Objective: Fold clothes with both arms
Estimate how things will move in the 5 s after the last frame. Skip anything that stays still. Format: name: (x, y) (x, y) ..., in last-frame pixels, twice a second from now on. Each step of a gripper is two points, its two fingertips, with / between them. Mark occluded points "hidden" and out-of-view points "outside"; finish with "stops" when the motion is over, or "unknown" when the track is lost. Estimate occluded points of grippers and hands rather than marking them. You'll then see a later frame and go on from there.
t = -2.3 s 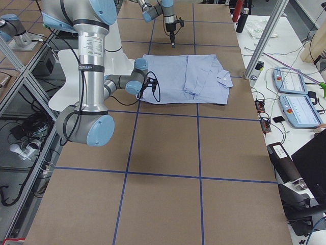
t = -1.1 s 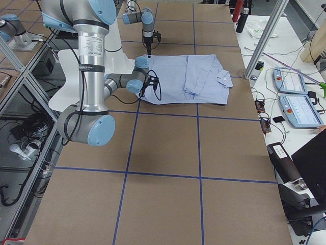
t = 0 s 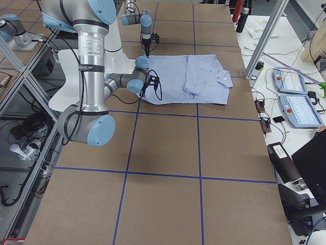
light blue shirt: (184, 80) (184, 79) (184, 79) (184, 79) (184, 79) (186, 78) (193, 77) (198, 77) (202, 77) (204, 77) (205, 77)
robot's left gripper: (147, 53)/(148, 59) (146, 55)/(147, 59) (146, 56)/(147, 58) (146, 56)/(146, 57) (146, 54)/(146, 55) (154, 50)/(154, 50) (168, 44)/(168, 44) (182, 41)/(182, 41) (192, 40)/(192, 40) (204, 44)/(204, 44) (213, 45)/(213, 45)
robot's right gripper: (143, 96)/(143, 96) (144, 96)/(144, 96) (144, 96)/(144, 96) (144, 97)/(144, 97) (147, 94)/(147, 94) (154, 87)/(154, 87) (168, 83)/(168, 83) (191, 79)/(191, 79) (205, 78)/(205, 79) (215, 77)/(215, 77) (224, 78)/(224, 79)

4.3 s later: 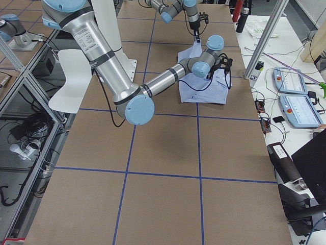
robot's left gripper: (198, 42)/(198, 42) (211, 45)/(211, 45) (213, 46)/(213, 46) (212, 48)/(212, 49) (208, 52)/(208, 52) (209, 49)/(209, 51) (212, 41)/(213, 48) (213, 40)/(214, 47) stops
robot's right gripper: (211, 77)/(211, 77) (221, 77)/(221, 77) (225, 81)/(225, 81) (224, 84)/(224, 84) (222, 88)/(222, 88) (220, 88)/(219, 90) (216, 85)/(213, 94) (199, 87)/(196, 98) (194, 91)/(191, 102) (194, 93)/(191, 102) (191, 96)/(190, 97)

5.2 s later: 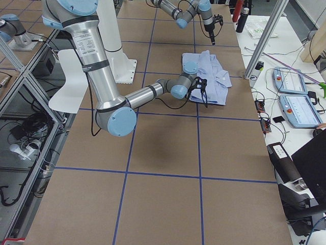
light blue shirt: (206, 79) (193, 84) (181, 90) (170, 91) (159, 92) stops
robot's left gripper: (212, 38)/(214, 45) (212, 38)/(214, 44) (211, 37)/(213, 43) (211, 36)/(213, 43) (207, 39)/(208, 45) (189, 47)/(190, 52) (172, 58)/(173, 62) (171, 62)/(173, 66) (170, 63)/(171, 67) stops
robot's right gripper: (188, 95)/(188, 96) (170, 94)/(170, 95) (145, 90)/(145, 91) (128, 86)/(128, 86) (124, 84)/(123, 87) (142, 74)/(137, 86) (162, 66)/(158, 79) (164, 64)/(161, 77) stops

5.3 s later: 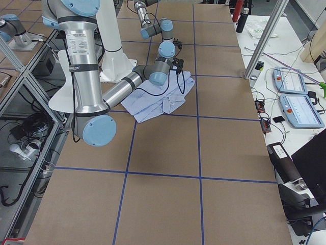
light blue shirt: (157, 92) (158, 91) (169, 86) (179, 81) (181, 80) (183, 80) stops
robot's left gripper: (169, 66)/(170, 68) (173, 65)/(173, 65) (188, 58)/(188, 58) (204, 61)/(204, 61) (214, 63)/(214, 63) (216, 59)/(217, 61) (210, 43)/(212, 46) (201, 35)/(203, 36) stops
robot's right gripper: (165, 65)/(162, 78) (167, 65)/(163, 78) (170, 64)/(166, 77) (171, 65)/(168, 78) (172, 65)/(168, 78) (173, 66)/(171, 79) (177, 62)/(175, 74) (184, 59)/(183, 68) (189, 62)/(190, 68) (186, 67)/(187, 72) (184, 70)/(185, 75)

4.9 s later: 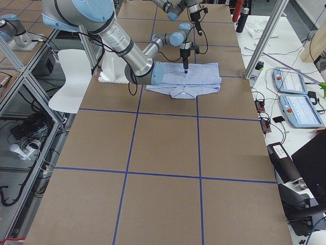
robot's right gripper: (184, 69)/(186, 74) (183, 73)/(185, 77) (183, 74)/(184, 78) (183, 75)/(184, 78) (181, 75)/(183, 78) (181, 77)/(182, 78) (182, 79)/(182, 79) (182, 87)/(182, 87) (180, 97)/(180, 98) (181, 92)/(182, 97) (182, 77)/(186, 85)

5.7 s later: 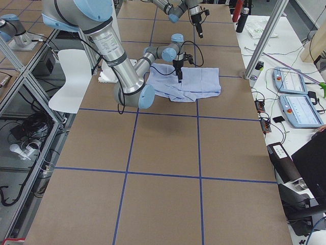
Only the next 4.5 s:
robot's right gripper: (177, 76)/(180, 83) (176, 81)/(178, 87) (175, 82)/(177, 88) (178, 85)/(180, 90) (177, 95)/(180, 101) (181, 99)/(184, 105) (193, 81)/(198, 89) (198, 78)/(203, 85) (198, 82)/(203, 89) (200, 85)/(205, 92)

